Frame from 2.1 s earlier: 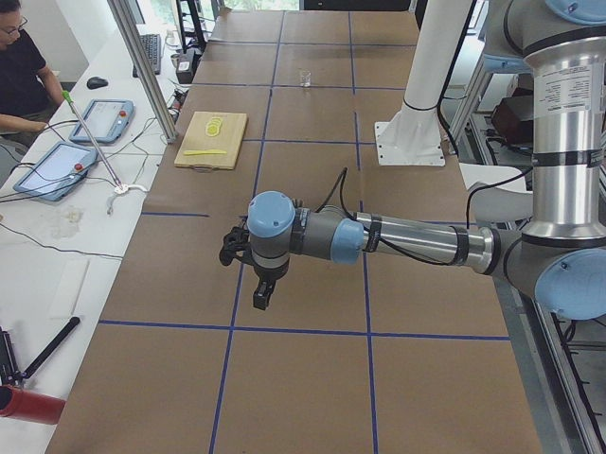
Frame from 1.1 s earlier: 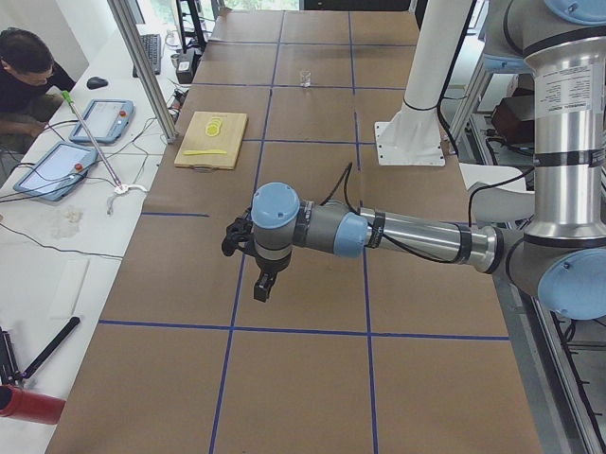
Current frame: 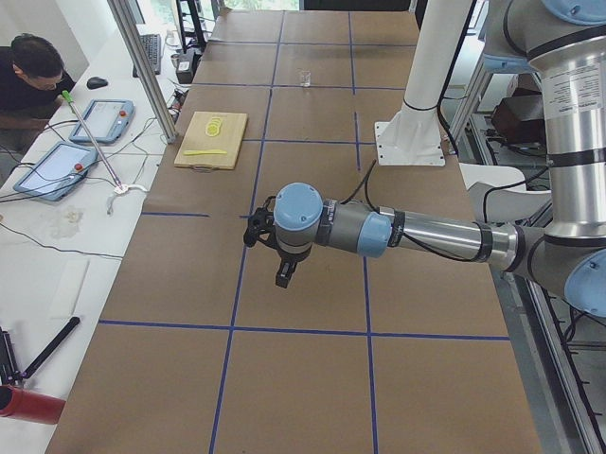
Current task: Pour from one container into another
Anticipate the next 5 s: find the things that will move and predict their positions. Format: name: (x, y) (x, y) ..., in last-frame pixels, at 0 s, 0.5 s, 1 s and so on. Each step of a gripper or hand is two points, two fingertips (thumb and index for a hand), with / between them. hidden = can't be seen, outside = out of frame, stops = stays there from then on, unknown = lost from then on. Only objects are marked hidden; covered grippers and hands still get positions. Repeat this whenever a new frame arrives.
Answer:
person's right hand: outside outside outside (51, 115)/(55, 119) (53, 115)/(57, 118) (55, 112)/(59, 115) (57, 109)/(62, 111) stops
robot's left gripper: (285, 279)/(298, 249) (286, 280)/(296, 248) (283, 277)/(292, 245) (279, 251)/(287, 222) (281, 215)/(287, 189) (280, 200)/(285, 176) (288, 197)/(292, 176) (297, 208)/(300, 188) (298, 216)/(301, 196) (298, 221)/(300, 201) (297, 225)/(299, 207)

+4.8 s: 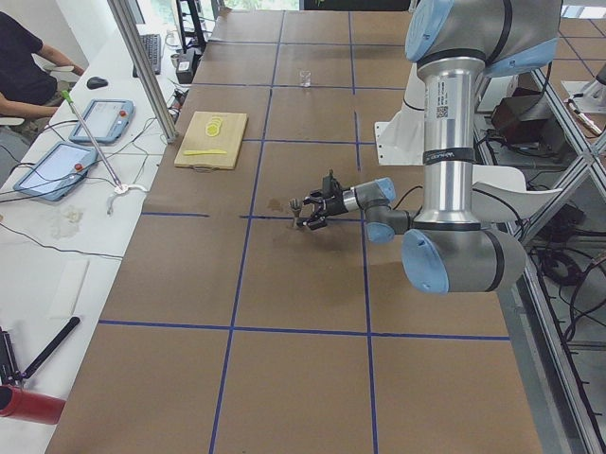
steel jigger: (296, 214) (296, 214) (296, 214) (296, 214) (295, 212) (293, 211) (292, 208) (291, 205) (290, 201) (291, 198) (294, 203)
robot's left gripper: (297, 224)/(299, 204) (296, 225)/(298, 209) (295, 224)/(296, 211) (295, 224)/(296, 211) (294, 220)/(295, 214) (292, 217)/(293, 212) (291, 215)/(291, 210) (290, 214)/(290, 209) (290, 205)/(290, 201) stops

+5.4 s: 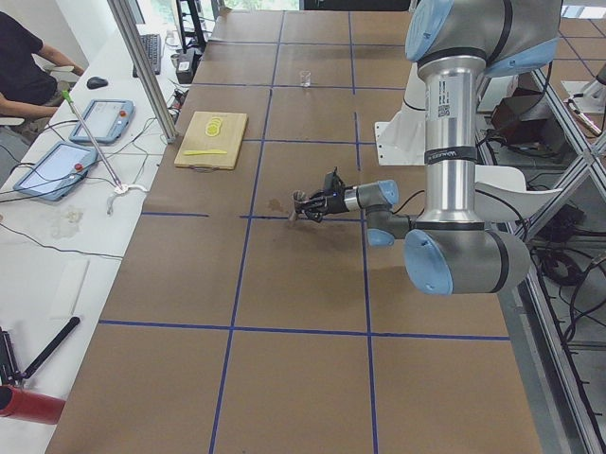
steel jigger: (296, 206) (298, 209) (300, 206) (302, 203) (304, 193) (305, 178) (306, 164) (306, 150) (306, 143) stops
person's right hand: (58, 108)/(62, 109) (69, 87)/(74, 88) (80, 83)/(87, 84) (92, 81)/(100, 84) (97, 80)/(105, 83) (97, 80)/(105, 83) (97, 80)/(105, 83) (97, 80)/(105, 83) (97, 81)/(105, 83) (97, 81)/(104, 84) (90, 86)/(97, 88)
person's left hand: (80, 74)/(85, 75) (80, 74)/(85, 75) (86, 76)/(94, 77) (94, 78)/(104, 80) stops
robot's left gripper: (296, 212)/(297, 208) (298, 214)/(299, 211) (299, 211)/(300, 208) (300, 209)/(301, 205) (306, 201)/(307, 198) (306, 184)/(308, 181) (305, 160)/(308, 157) (305, 151)/(308, 148) stops
robot's right gripper: (319, 10)/(317, 8) (319, 10)/(317, 8) (319, 10)/(317, 8) (319, 10)/(317, 8) (319, 10)/(317, 8) (319, 10)/(316, 7) (319, 11)/(316, 8) (315, 19)/(312, 16) (310, 35)/(308, 30) (309, 51)/(307, 44) (313, 61)/(311, 54)

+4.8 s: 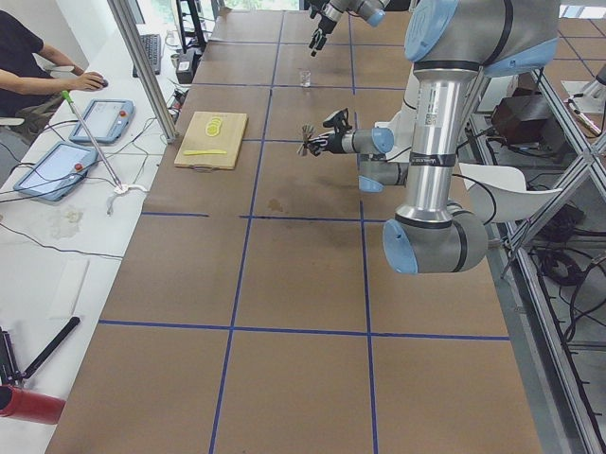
person's right hand: (97, 81)/(104, 84) (79, 93)/(85, 96) (61, 105)/(66, 108) (56, 108)/(61, 111) stops
person's left hand: (98, 78)/(108, 82) (90, 76)/(98, 79) (82, 74)/(88, 76) stops
robot's right gripper: (311, 58)/(309, 51) (316, 67)/(314, 58) (317, 69)/(314, 60) (313, 77)/(312, 66) (312, 84)/(311, 73) (311, 86)/(311, 75) (306, 87)/(306, 76) (303, 87)/(303, 77) (301, 86)/(301, 78) (300, 84)/(300, 78) (299, 78)/(298, 72)

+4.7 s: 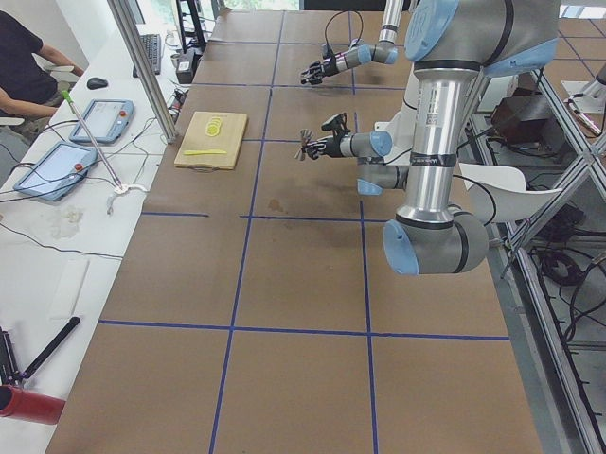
steel jigger: (304, 145) (305, 138) (305, 131) (306, 126) stops
robot's left gripper: (302, 149)/(305, 147) (305, 141)/(308, 139) (304, 135)/(307, 134) (305, 131)/(308, 129) (305, 129)/(308, 128) stops

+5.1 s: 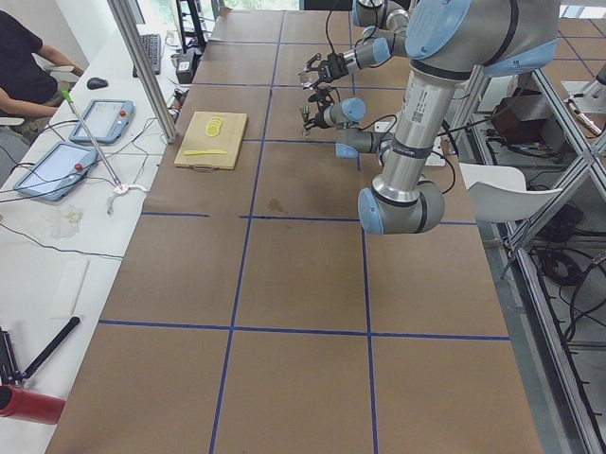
person's left hand: (80, 74)/(85, 76) (80, 74)/(85, 76) (80, 74)/(85, 76) (80, 74)/(85, 76) (80, 74)/(85, 76) (80, 74)/(85, 76) (80, 74)/(85, 76) (80, 74)/(85, 76) (80, 74)/(85, 76) (77, 77)/(82, 79) (71, 84)/(76, 85)

